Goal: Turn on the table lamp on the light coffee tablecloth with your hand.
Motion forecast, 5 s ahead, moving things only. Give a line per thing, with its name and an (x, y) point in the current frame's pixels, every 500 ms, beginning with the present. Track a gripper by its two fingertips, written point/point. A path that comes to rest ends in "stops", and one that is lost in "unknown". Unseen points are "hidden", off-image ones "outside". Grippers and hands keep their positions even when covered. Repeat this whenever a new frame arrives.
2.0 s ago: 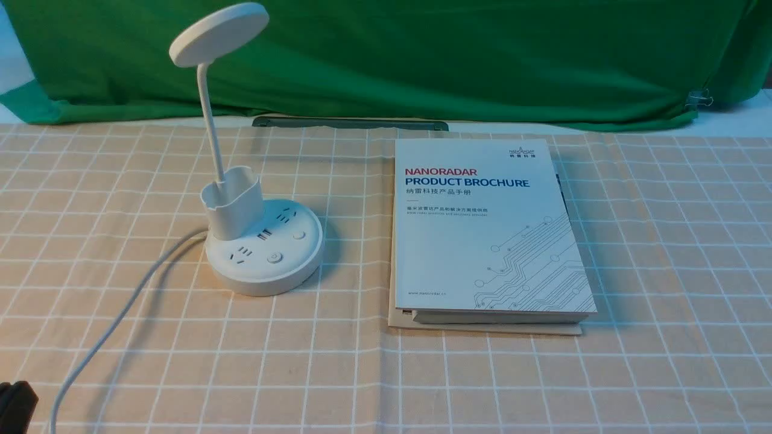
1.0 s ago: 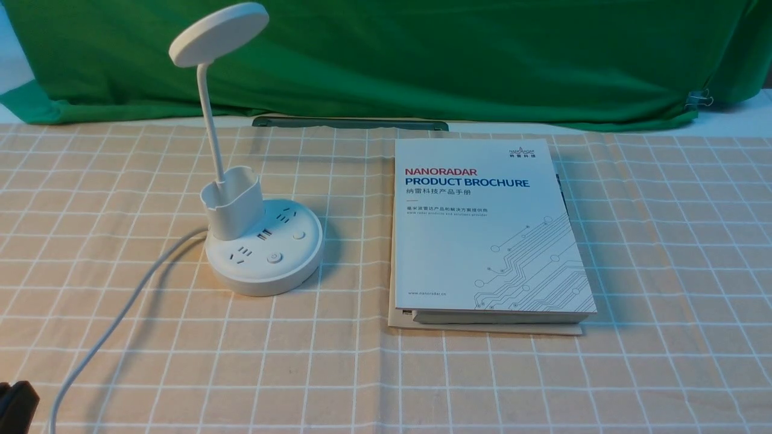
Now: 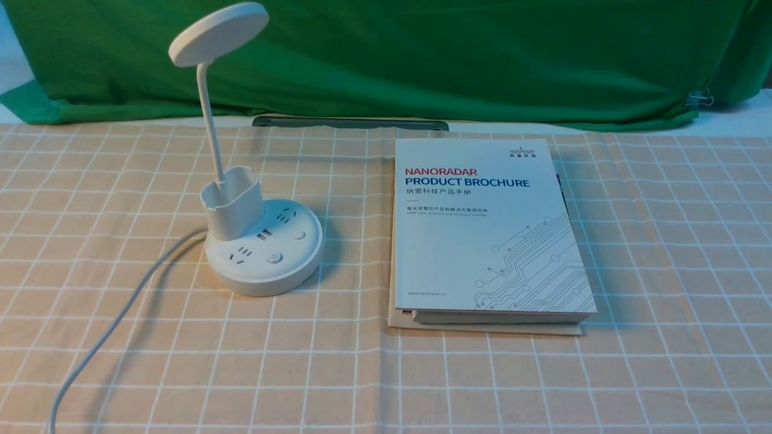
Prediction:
robot's left gripper: outside (73, 248)/(74, 248) (324, 313)/(325, 313) (322, 250)/(322, 250) (301, 230)/(301, 230) (312, 225)/(312, 225) (312, 233)/(313, 233) (317, 235)/(317, 235) (317, 238)/(318, 238) (315, 245)/(315, 245) (311, 239)/(311, 239)

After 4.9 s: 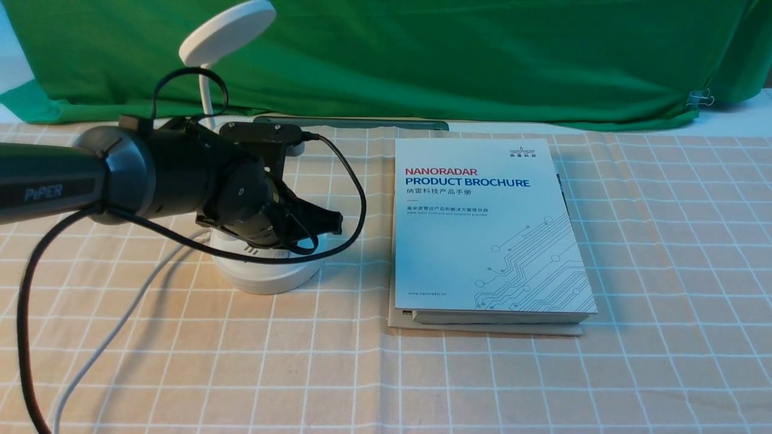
robot's left gripper: (308, 241)/(308, 241) (319, 229)/(319, 229) (323, 229)/(324, 229) (326, 229)/(326, 229) (372, 254)/(373, 254) (364, 251)/(364, 251) (253, 198)/(254, 199) outside outside (18, 390)/(19, 390) (18, 390)/(19, 390)

